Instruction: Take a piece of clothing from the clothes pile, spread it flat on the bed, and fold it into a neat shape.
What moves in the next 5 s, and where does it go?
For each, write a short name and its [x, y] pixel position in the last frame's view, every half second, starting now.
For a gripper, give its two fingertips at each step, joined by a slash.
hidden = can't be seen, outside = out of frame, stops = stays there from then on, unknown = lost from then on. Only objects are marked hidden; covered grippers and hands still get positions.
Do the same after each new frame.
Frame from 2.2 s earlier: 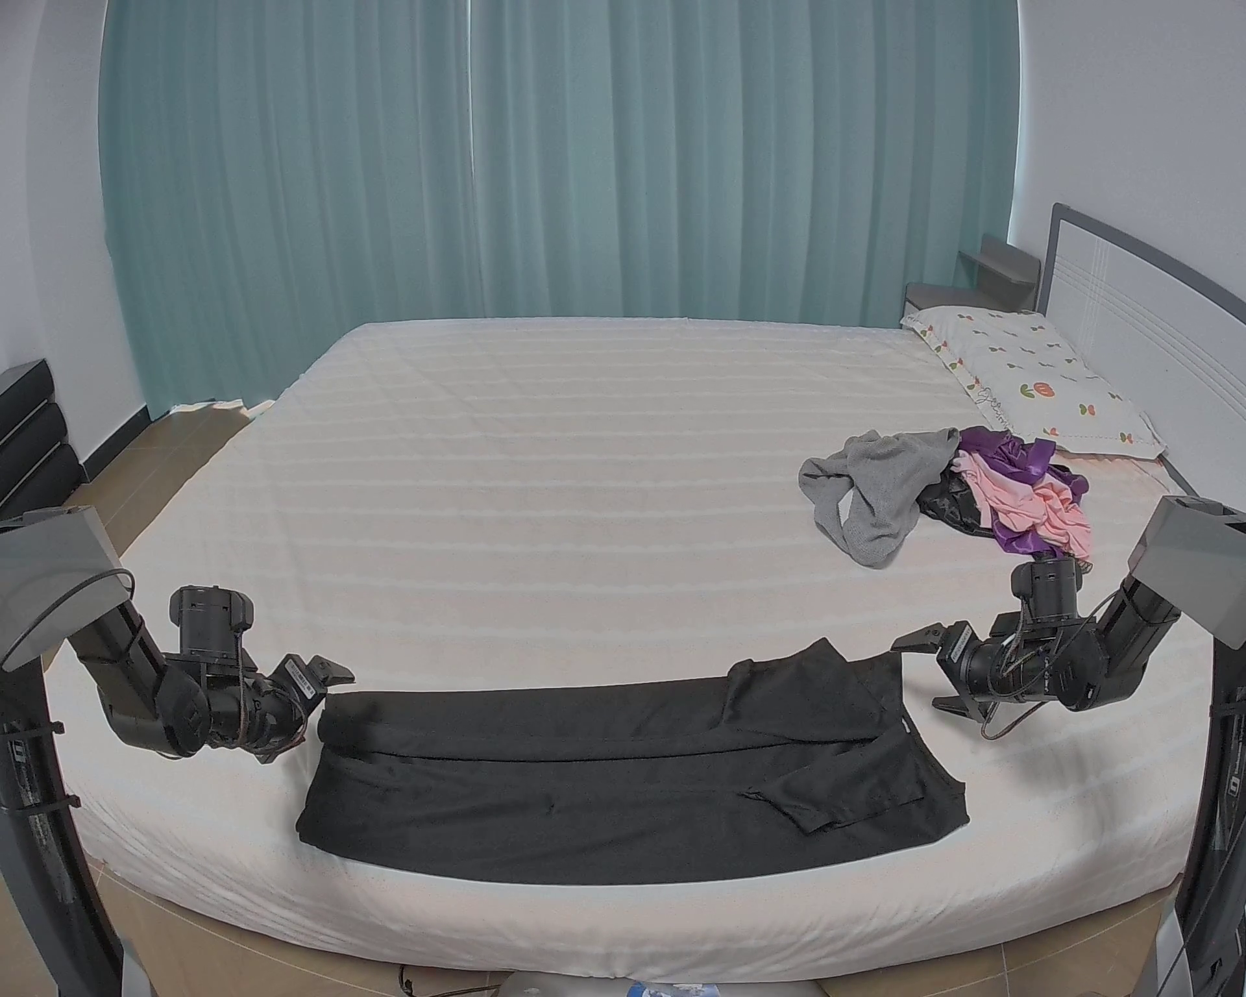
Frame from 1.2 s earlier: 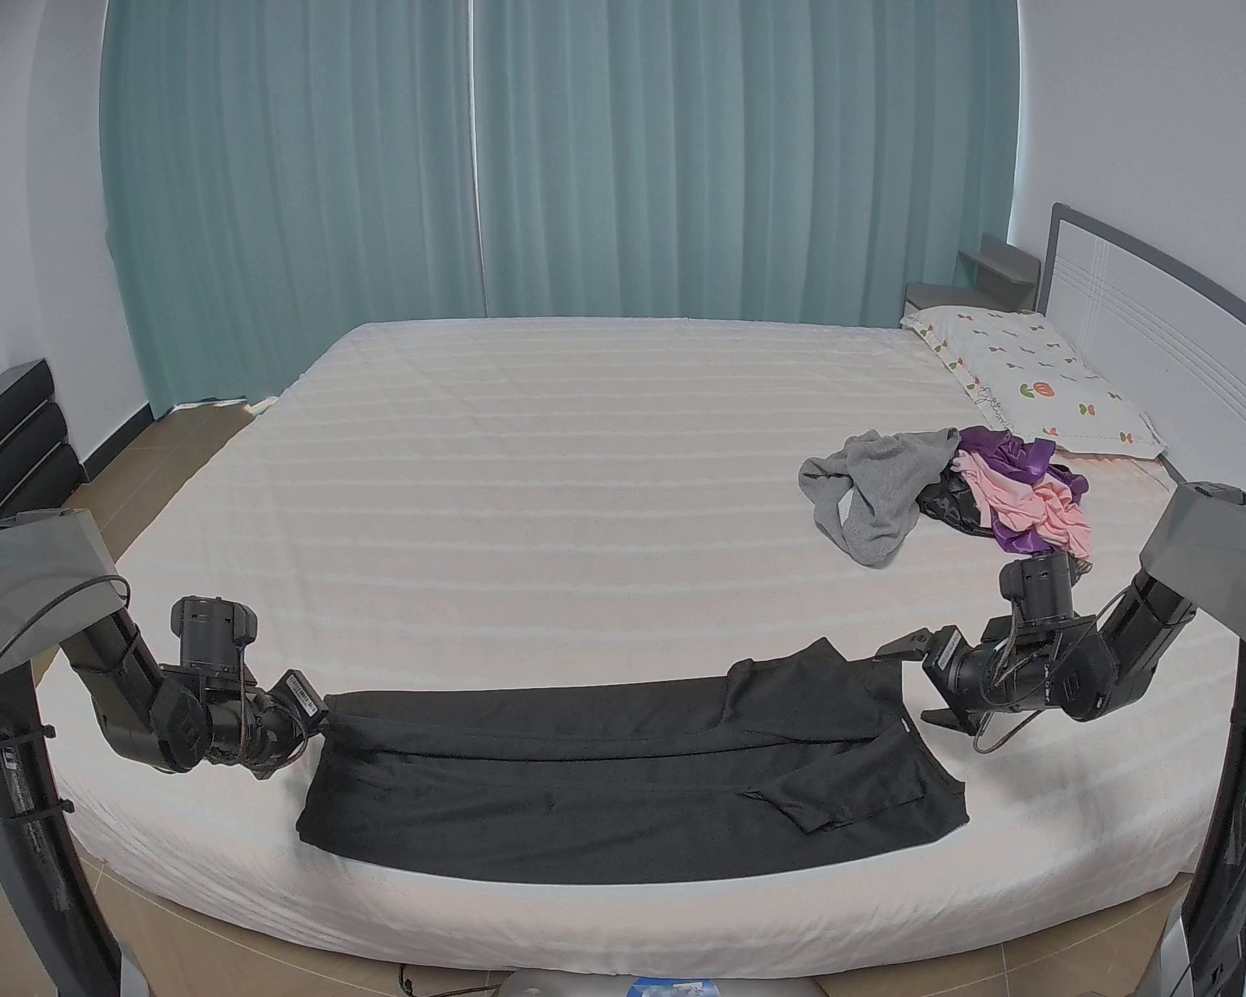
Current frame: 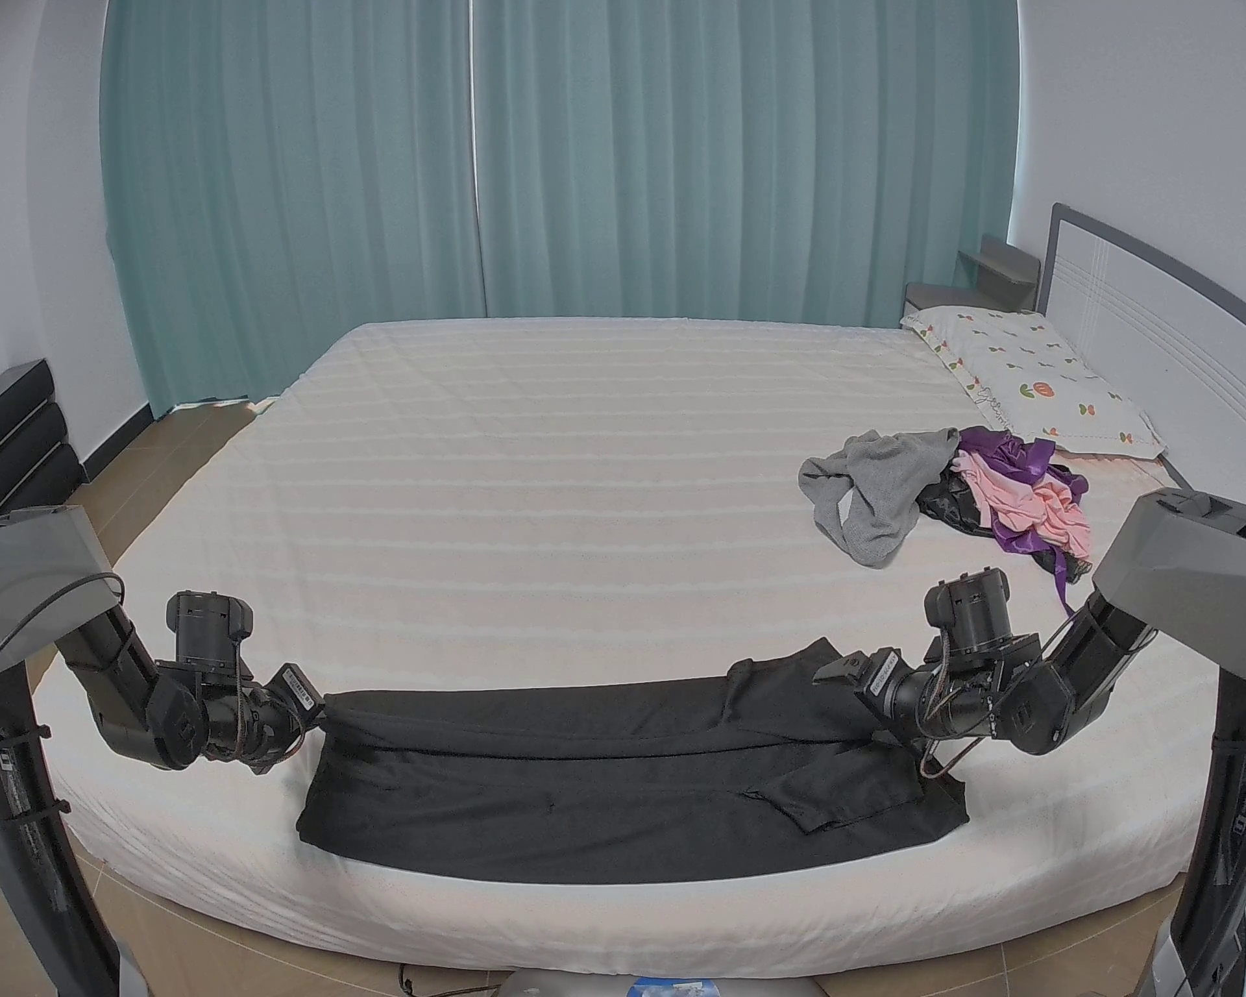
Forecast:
black shirt: [639, 773] [639, 773] [639, 773] [639, 773] [639, 769] [639, 744] stops
robot's left gripper: [319, 722]/[322, 719] [319, 722]/[322, 719] [320, 720]/[323, 717] [300, 747]/[339, 703] [285, 750]/[332, 691] [286, 752]/[332, 693] [287, 754]/[333, 695] stops
robot's right gripper: [820, 675]/[875, 731] [816, 690]/[871, 744] [841, 696]/[897, 753] [843, 739]/[901, 791] [824, 750]/[879, 798] [816, 757]/[867, 802] [828, 733]/[872, 784] [820, 732]/[864, 783] [821, 738]/[866, 788] [844, 761]/[846, 764] [854, 775]/[856, 778]

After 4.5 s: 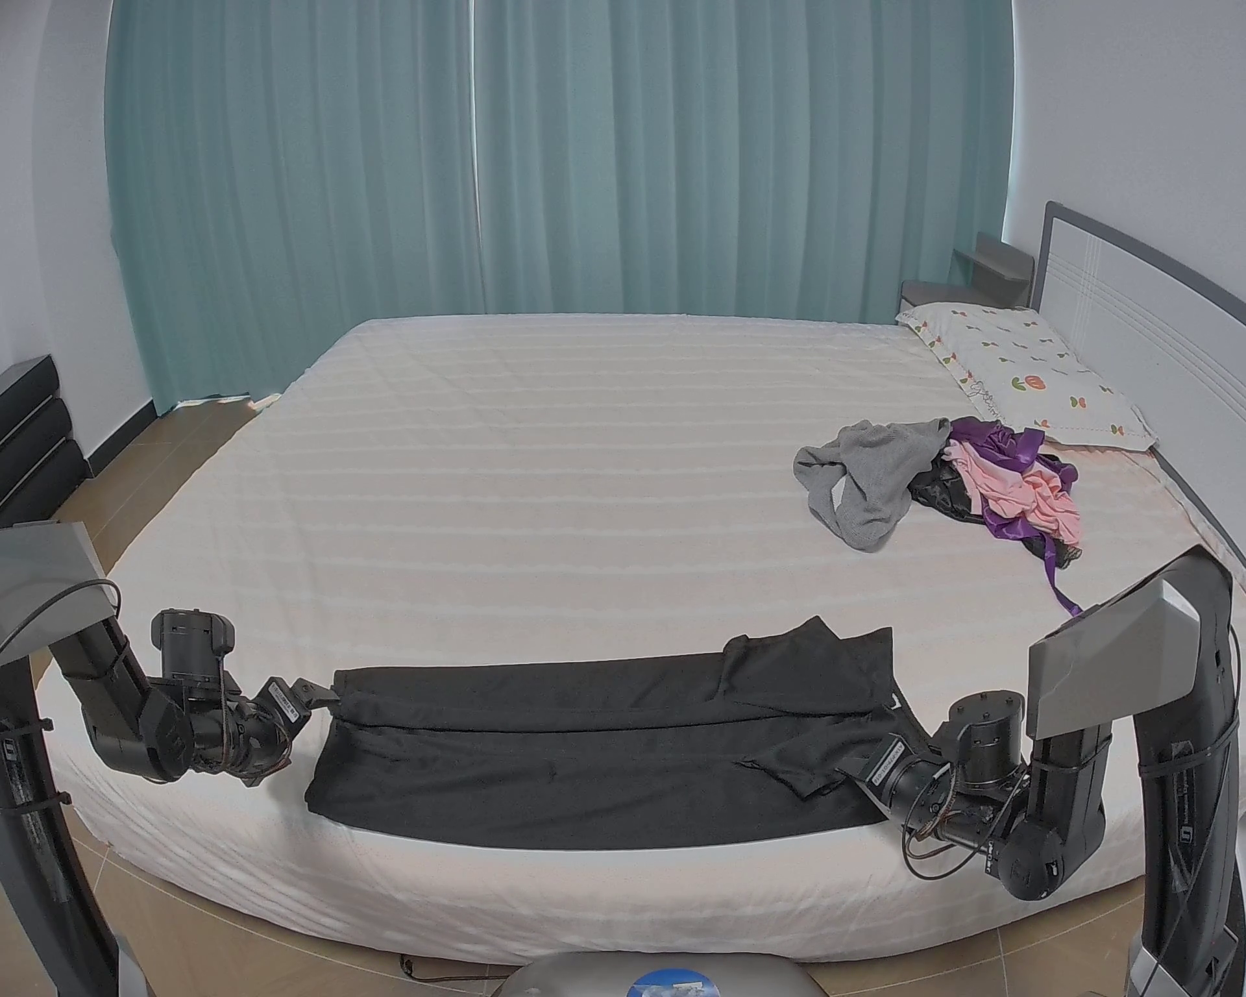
black shirt: [639, 744] [639, 744] [639, 744] [639, 746] [639, 758] [639, 771] stops
robot's left gripper: [288, 760]/[335, 703] [289, 760]/[336, 704] [288, 760]/[335, 703] [288, 757]/[335, 700] [289, 747]/[333, 686] [303, 789]/[357, 746] [315, 763]/[371, 721] [348, 757]/[352, 755] [335, 759]/[338, 756] stops
robot's right gripper: [844, 761]/[846, 764] [854, 775]/[856, 778] [837, 784]/[866, 812] [891, 697]/[932, 750] [872, 670]/[913, 720] [865, 686]/[907, 727] [868, 688]/[910, 727] [866, 692]/[907, 729] [862, 703]/[903, 734] [866, 706]/[906, 735] [893, 736]/[895, 737]

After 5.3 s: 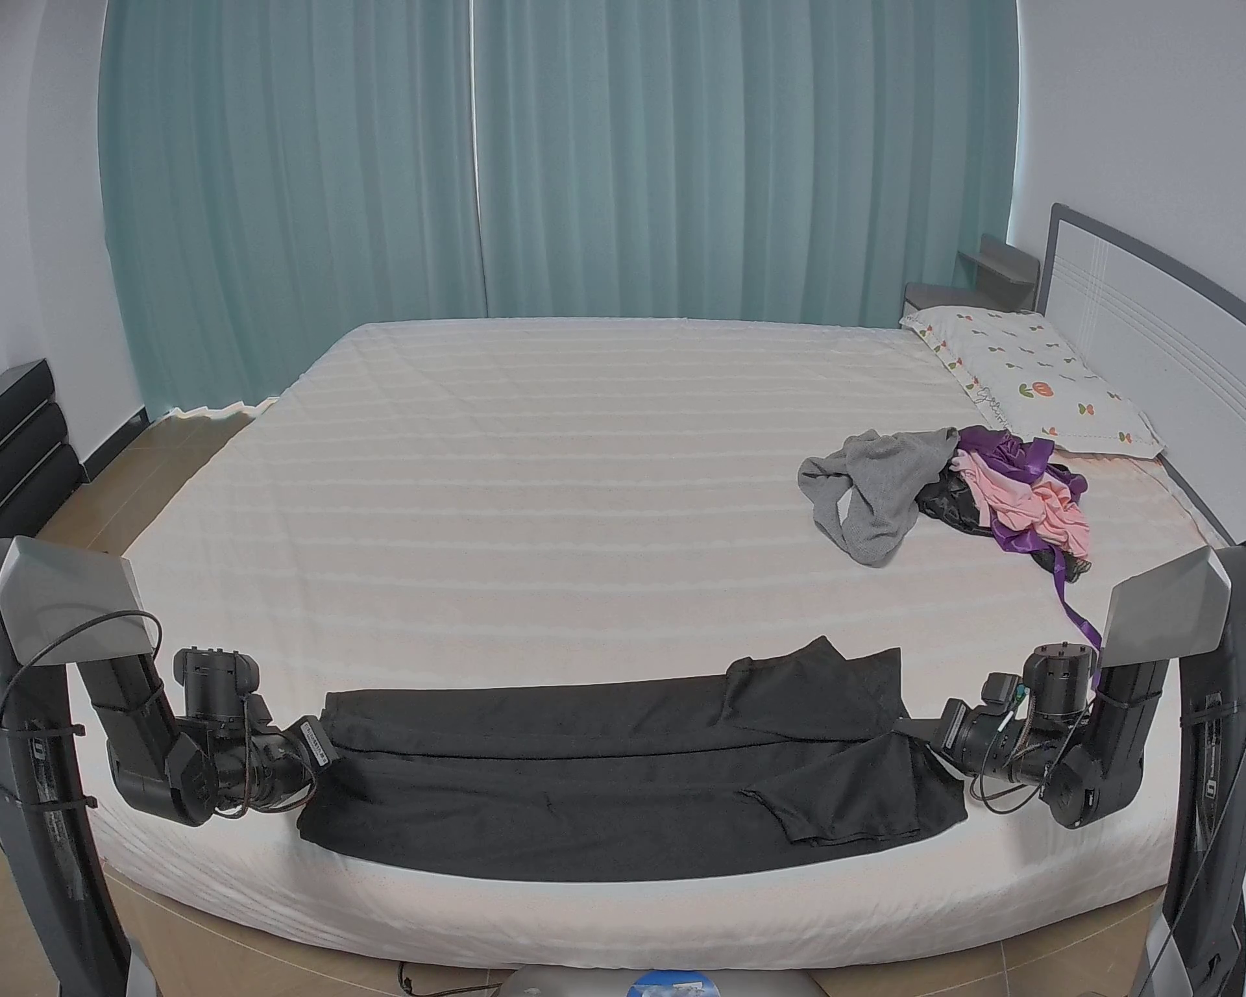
robot's left gripper: [335, 759]/[338, 756] [330, 756]/[333, 754] [317, 748]/[320, 746] [319, 749]/[322, 746] [323, 754]/[326, 751] [298, 772]/[352, 728] [303, 741]/[353, 691] [328, 707]/[331, 704] stops
robot's right gripper: [898, 721]/[901, 723] [905, 710]/[907, 712] [906, 701]/[908, 702] [904, 700]/[906, 701] [891, 714]/[893, 716] [878, 692]/[914, 722] [895, 667]/[927, 702] [879, 664]/[918, 703] [856, 670]/[901, 710] [858, 678]/[905, 718] [859, 690]/[887, 712]

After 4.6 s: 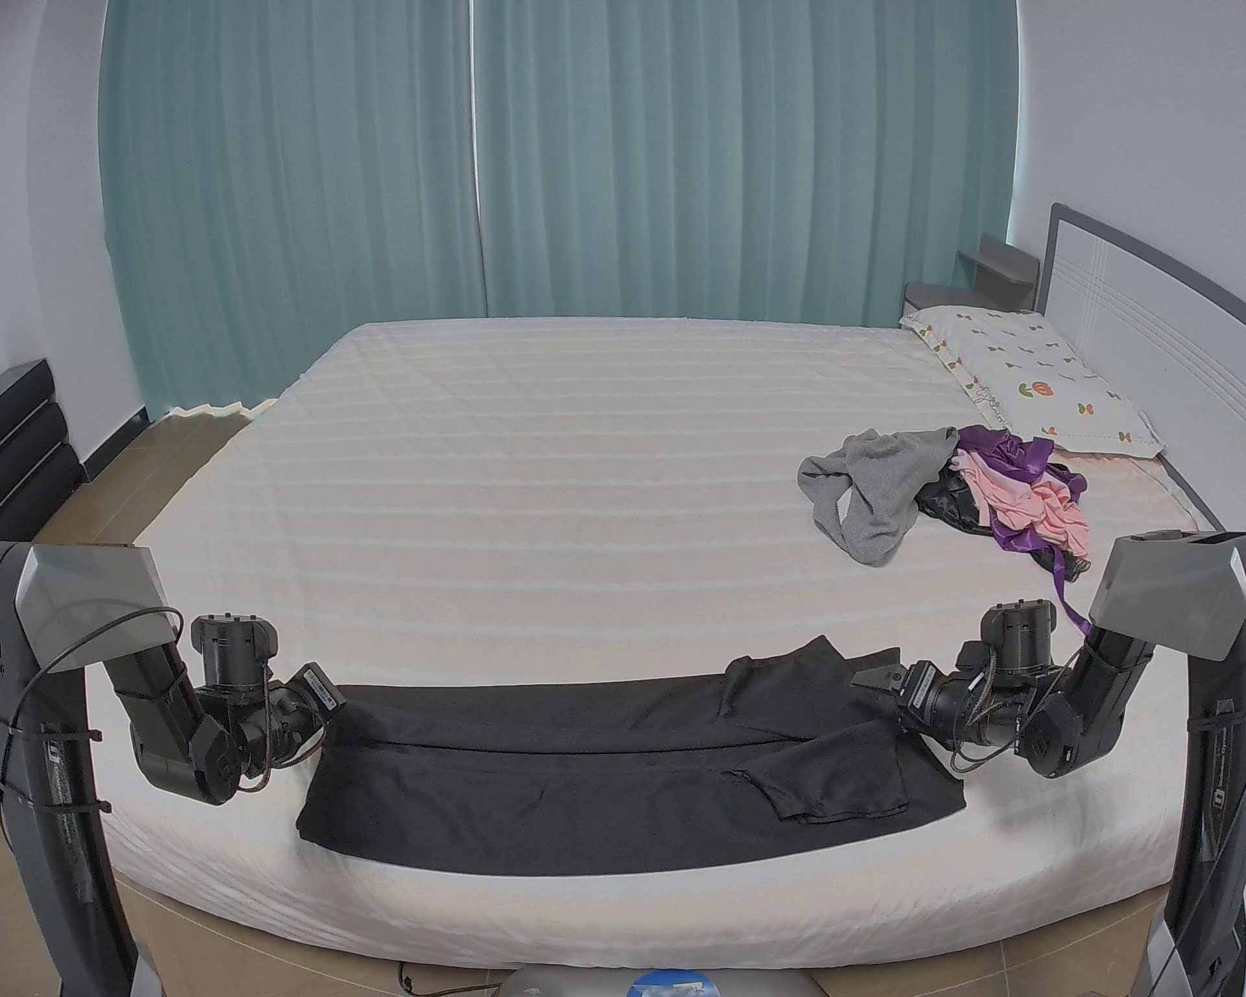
robot's left gripper: [330, 702]/[333, 699] [330, 702]/[333, 699] [323, 682]/[326, 680] [317, 641]/[320, 639] [308, 688]/[311, 686] [315, 736]/[318, 733] [285, 733]/[339, 688] [312, 699]/[344, 670] [323, 689]/[326, 686] [311, 687]/[314, 684] [313, 703]/[363, 656]
robot's right gripper: [857, 677]/[903, 717] [871, 694]/[880, 701] [882, 660]/[885, 663] [891, 614]/[893, 617] [898, 668]/[900, 670] [898, 710]/[901, 712] [880, 654]/[926, 694] [870, 639]/[913, 684] stops

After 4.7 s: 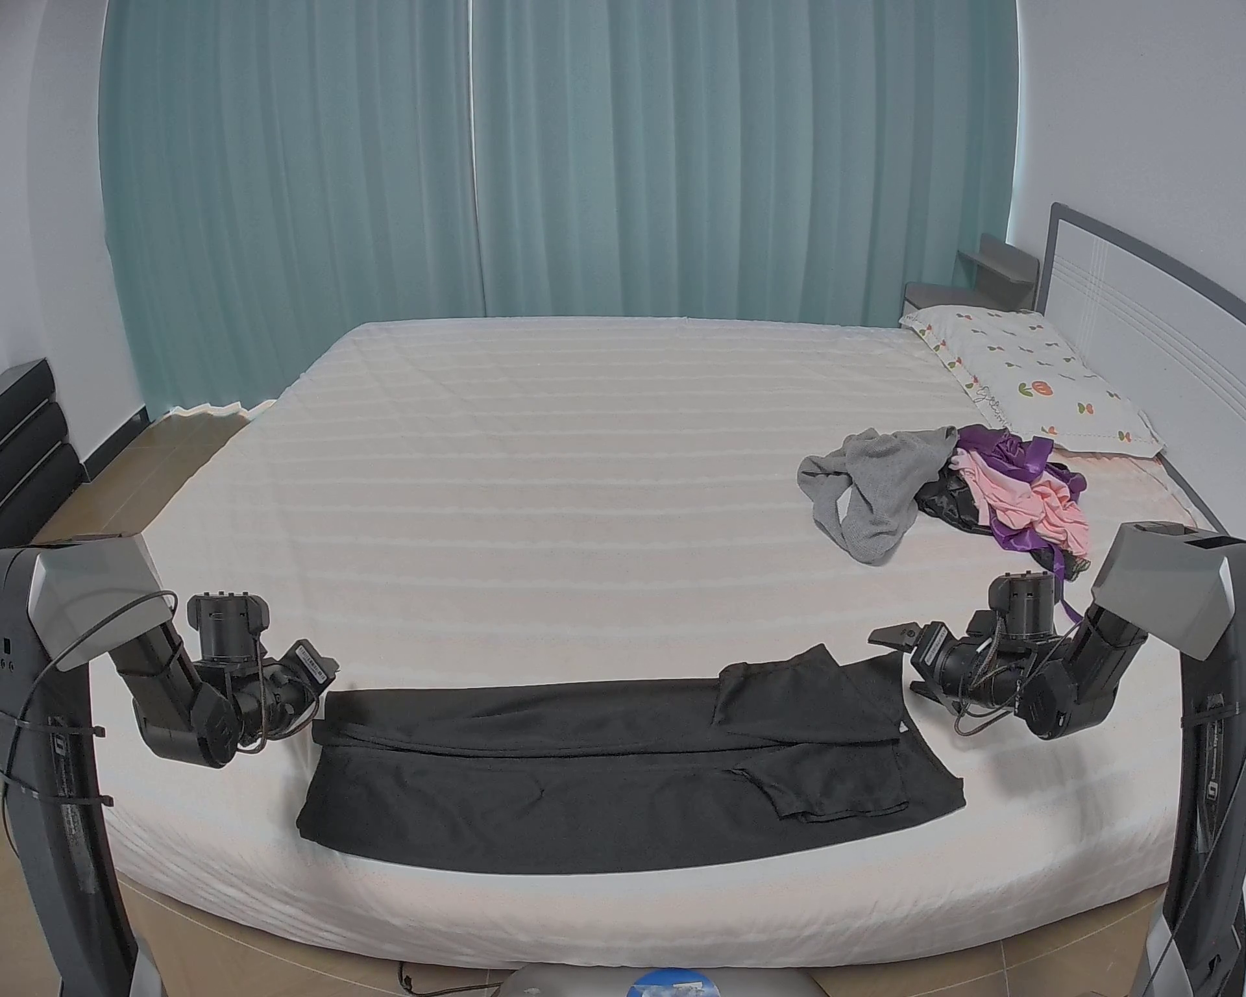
black shirt: [635, 769] [635, 769] [634, 768] [631, 765] [631, 765] [632, 765] [633, 761] [642, 747] stops
robot's left gripper: [313, 690]/[333, 669] [316, 705]/[365, 663] [331, 691]/[334, 689] [325, 678]/[327, 675] [326, 684]/[328, 682] [315, 698]/[340, 674] [301, 717]/[350, 669] [321, 709]/[373, 671] [343, 699]/[402, 671] [345, 731]/[408, 715] [370, 725]/[383, 722]
robot's right gripper: [873, 635]/[913, 682] [872, 636]/[911, 683] [873, 631]/[912, 679] [867, 627]/[906, 674] [882, 647]/[885, 650] [876, 633]/[896, 658] [885, 613]/[917, 667] [880, 628]/[913, 680] stops

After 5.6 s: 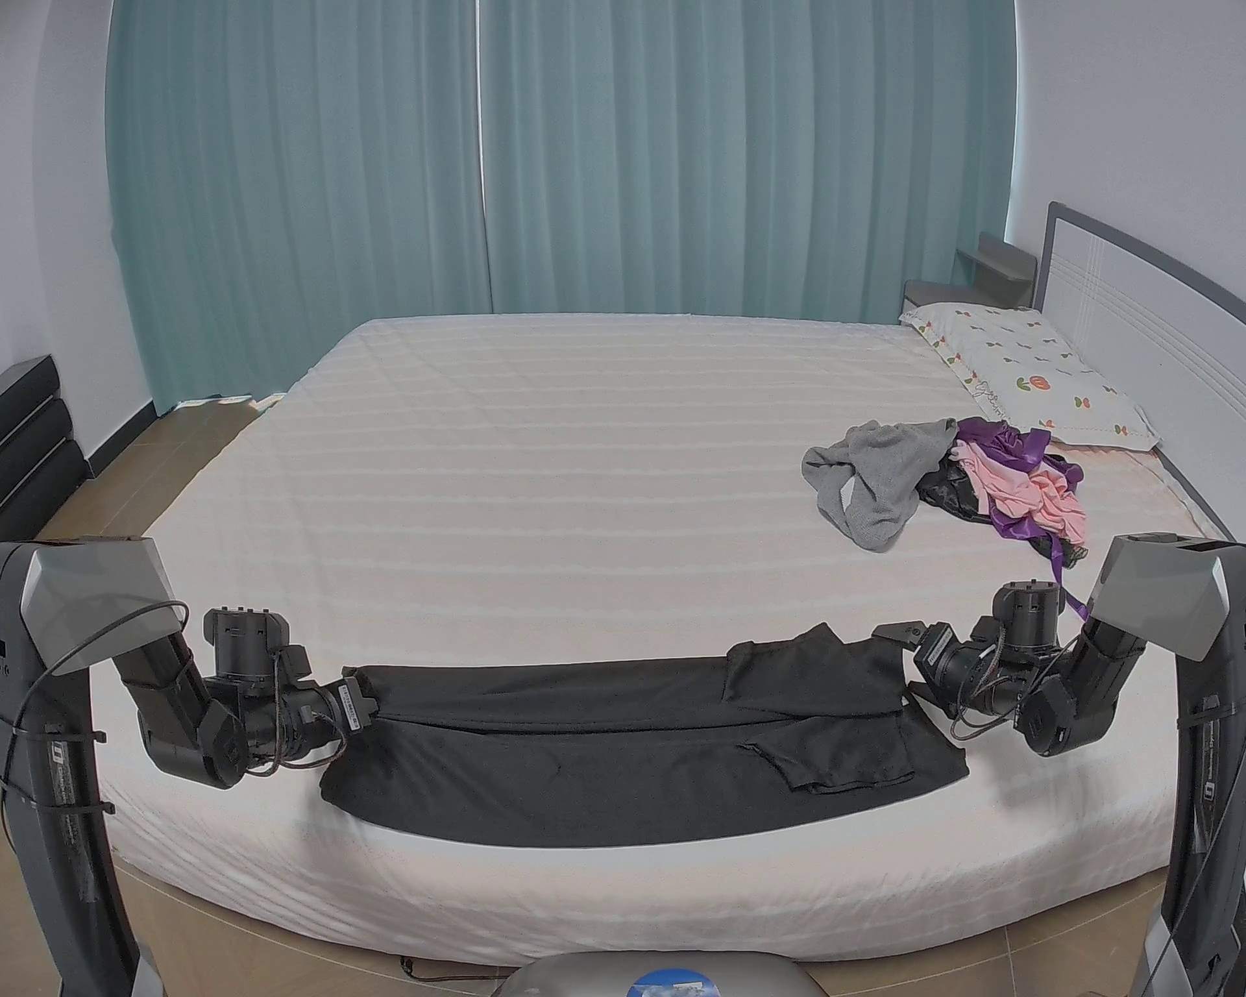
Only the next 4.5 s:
black shirt: [644, 742] [633, 730] [622, 718] [586, 710] [544, 707] [498, 707] [481, 710] [485, 714] [487, 715] [529, 716]
robot's left gripper: [367, 708]/[373, 707] [370, 688]/[375, 686] [380, 663]/[386, 661] [404, 646]/[409, 644] [460, 626]/[467, 623] [532, 621]/[539, 617] [548, 617]/[564, 607] [514, 642]/[588, 594] [462, 660]/[528, 600] [415, 694]/[459, 619]
robot's right gripper: [878, 630]/[912, 681] [889, 615]/[918, 670] [919, 586]/[941, 646] [911, 593]/[934, 652] [911, 594]/[934, 653] [908, 598]/[932, 656] [907, 599]/[930, 657] [907, 600]/[931, 658] [878, 611]/[911, 666] [804, 662]/[864, 696]

